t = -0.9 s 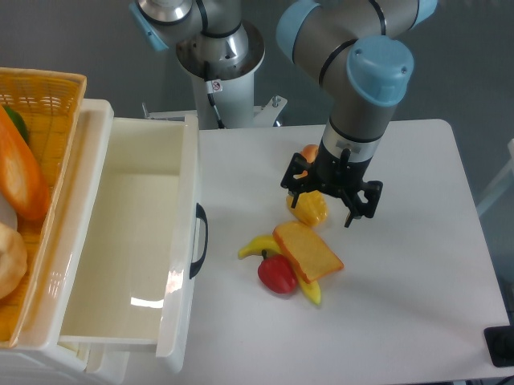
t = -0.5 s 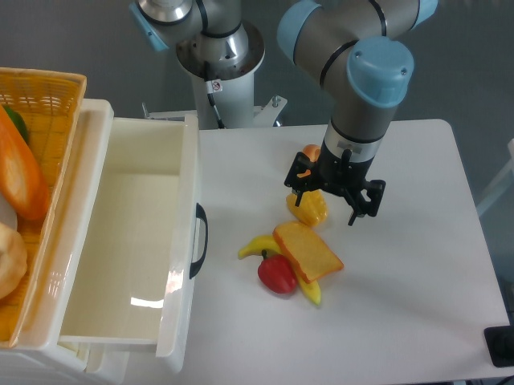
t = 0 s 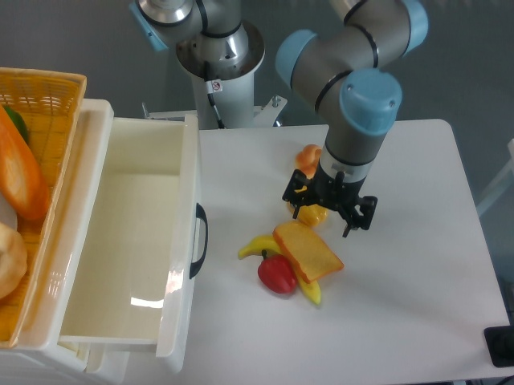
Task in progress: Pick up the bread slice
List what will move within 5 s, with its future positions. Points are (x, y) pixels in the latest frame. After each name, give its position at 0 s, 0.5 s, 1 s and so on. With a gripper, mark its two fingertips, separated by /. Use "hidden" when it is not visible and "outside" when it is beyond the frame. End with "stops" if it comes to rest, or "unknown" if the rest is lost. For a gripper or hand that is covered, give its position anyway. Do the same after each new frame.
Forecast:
bread slice: (308, 251) (308, 251) (308, 251) (308, 251) (308, 251) (308, 251) (308, 251) (308, 252) (308, 254) (309, 261) (312, 269)
yellow banana: (286, 262) (286, 262) (286, 262) (286, 262) (286, 262) (286, 262) (286, 262) (285, 262) (283, 262) (276, 260) (274, 260)
red bell pepper: (277, 274) (277, 274) (277, 274) (277, 274) (277, 274) (277, 274) (277, 274) (277, 274) (274, 275) (265, 276) (263, 277)
gripper: (345, 232)/(300, 215) (343, 250)/(301, 233) (330, 246)/(291, 230) (315, 248)/(275, 237) (313, 249)/(273, 237) (315, 248)/(276, 237) (315, 248)/(277, 238) (315, 249)/(277, 238) (313, 251)/(281, 242) (302, 249)/(294, 247) (307, 251)/(305, 251)

